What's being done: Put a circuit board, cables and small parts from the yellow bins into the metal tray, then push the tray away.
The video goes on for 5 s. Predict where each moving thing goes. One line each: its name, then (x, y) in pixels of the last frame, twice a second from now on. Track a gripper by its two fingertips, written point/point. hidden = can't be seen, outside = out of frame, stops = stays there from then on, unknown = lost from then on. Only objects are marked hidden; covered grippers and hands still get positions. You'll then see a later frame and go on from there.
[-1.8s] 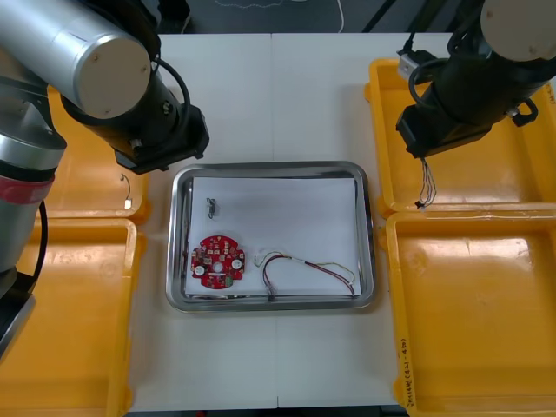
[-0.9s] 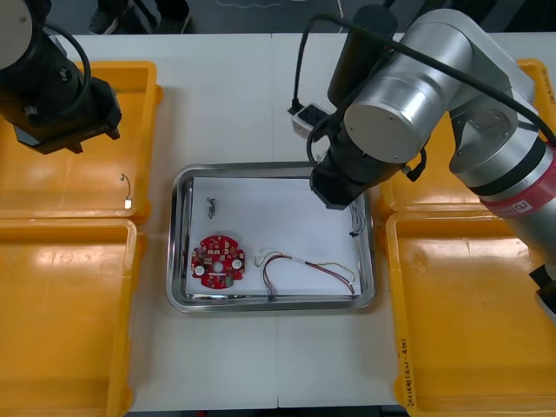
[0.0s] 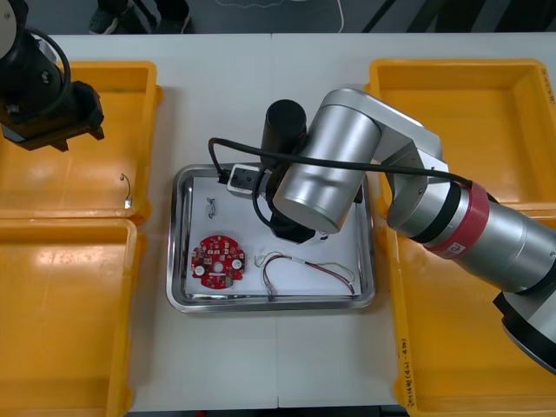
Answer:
grey wire bundle with black connector: (307, 218) (301, 219) (295, 220) (290, 221) stops
small white component with thin wire: (127, 194) (127, 194) (127, 194) (127, 194) (127, 194) (127, 194) (128, 193) (128, 183) (106, 161) (77, 141) (66, 141)
robot's left gripper: (104, 137)/(73, 147) (111, 147)/(81, 153) (128, 157)/(99, 163) (131, 169)/(103, 176) (130, 177)/(102, 183) (137, 179)/(109, 185) (123, 182)/(123, 182) (120, 177)/(119, 177) (100, 157)/(100, 157) (61, 132)/(60, 132) (50, 136)/(50, 137)
robot's right gripper: (288, 212)/(288, 211) (286, 224)/(286, 223) (282, 222)/(283, 220) (283, 232)/(289, 206) (303, 222)/(313, 195) (323, 209)/(340, 184) (376, 223)/(400, 204) (420, 238)/(448, 225) (448, 263)/(479, 255) (475, 278)/(507, 272) (488, 275)/(521, 271)

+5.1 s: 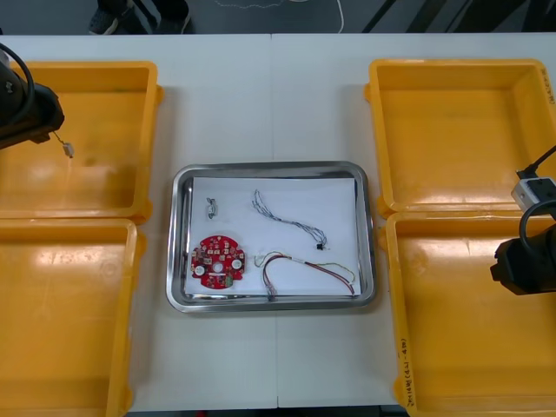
small white component with thin wire: (63, 143) (74, 149) (74, 149) (74, 149) (74, 149) (74, 149) (74, 149) (67, 146) (56, 141) (42, 134) (62, 134)
robot's left gripper: (49, 137)/(48, 137) (64, 132)/(34, 142) (66, 135)/(36, 146) (82, 138)/(55, 147) (93, 148)/(67, 151) (96, 152)/(71, 156) (98, 157)/(73, 161) (95, 154)/(82, 157) (88, 162)/(82, 163) (55, 140)/(48, 141) (66, 136)/(59, 136)

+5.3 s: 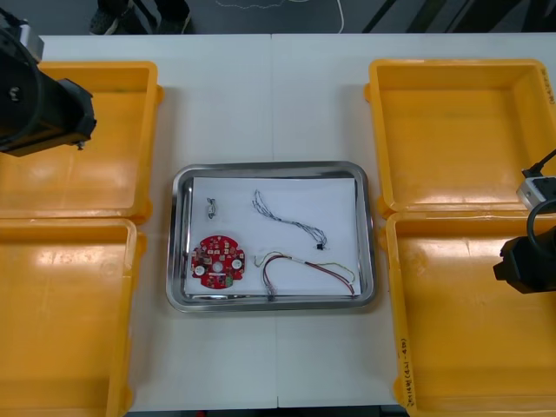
small white component with thin wire: (79, 135) (123, 161) hidden hidden (228, 191) (231, 197) stops
robot's left gripper: (88, 137)/(81, 139) (142, 170)/(136, 171) (187, 175)/(181, 176) (214, 194)/(208, 195) (231, 198)/(225, 199) (231, 207)/(225, 208) (242, 207)/(215, 209) (238, 199)/(209, 200) (224, 161)/(193, 164) (166, 140)/(134, 145) (98, 128)/(65, 135)

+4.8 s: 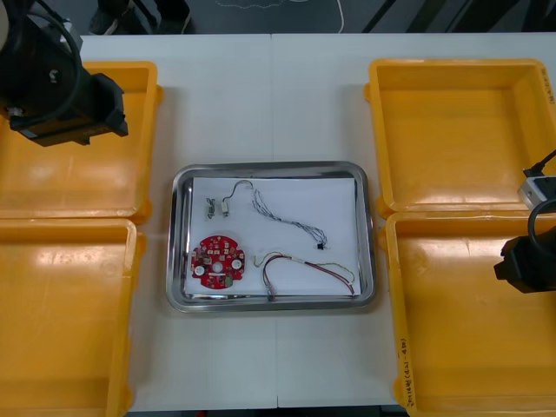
robot's left gripper: (129, 134)/(97, 141) (58, 139)/(24, 141) (17, 185)/outside outside outside outside outside outside (8, 268)/outside stops
robot's right gripper: (492, 274)/(525, 271) (492, 274)/(525, 271) (492, 275)/(525, 272) (488, 273)/(520, 271) (476, 266)/(503, 253) (441, 259)/(460, 237) (397, 263)/(411, 236) (340, 279)/(348, 248) (301, 290)/(304, 258) (279, 303)/(280, 272) (271, 318)/(270, 287)

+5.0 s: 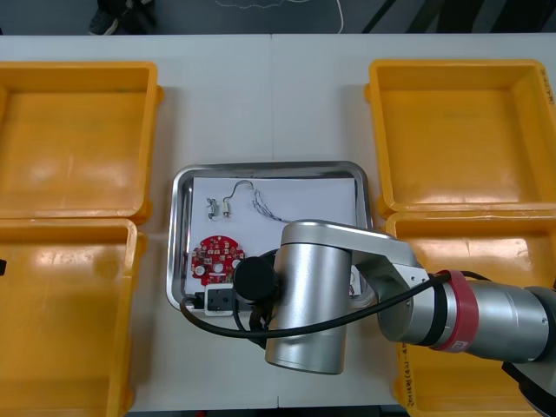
grey wire bundle with black connector: (289, 221) (289, 221) (289, 220) (289, 220) (289, 208) (286, 186) hidden hidden hidden hidden hidden
small white component with thin wire: (233, 199) (233, 199) (233, 199) (233, 198) (233, 188) (231, 169) hidden hidden hidden hidden (238, 75)
metal tray lined with white paper: (271, 235) (271, 235) (271, 235) (271, 235) (271, 223) (269, 199) (270, 175) (271, 152) (272, 130) (271, 113) (272, 100)
round red circuit board: (218, 262) (218, 262) (218, 262) (218, 261) (218, 250) (217, 228) (219, 204) (221, 181) (222, 158) (223, 139) (224, 125)
red, black and yellow cable: (305, 271) (305, 271) hidden hidden hidden hidden hidden hidden (302, 160) (299, 144) (300, 129)
small grey metal part: (211, 208) (211, 208) (211, 207) (211, 207) (211, 197) (210, 177) (211, 155) (213, 132) (215, 110) (219, 92) (220, 78)
robot's right gripper: (271, 318)/(270, 287) (264, 323)/(264, 292) (265, 324)/(264, 294) (264, 312)/(263, 301) (265, 297)/(265, 288) (266, 270)/(265, 261) (266, 239)/(266, 231) (270, 210)/(269, 203) (269, 190)/(268, 184) (267, 169)/(267, 163) (266, 153)/(266, 147)

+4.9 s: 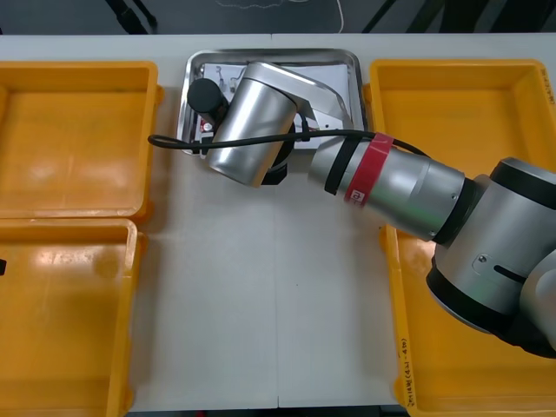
small white component with thin wire: (238, 76) (235, 67) (236, 65) stops
metal tray lined with white paper: (273, 102) (270, 92) stops
round red circuit board: (225, 127) (222, 116) (225, 113) stops
red, black and yellow cable: (301, 131) (298, 121) (299, 118) (301, 116) (301, 116) hidden hidden (301, 116) stops
small grey metal part: (221, 80) (218, 70) (218, 68) stops
robot's right gripper: (267, 156)/(267, 150) (263, 145)/(263, 139) (265, 138)/(265, 132) (268, 145)/(267, 127) (272, 153)/(270, 127) (270, 156)/(268, 126) (296, 150)/(297, 118) (348, 172)/(353, 139) (380, 206)/(397, 176) (429, 234)/(454, 214) (470, 241)/(499, 226)

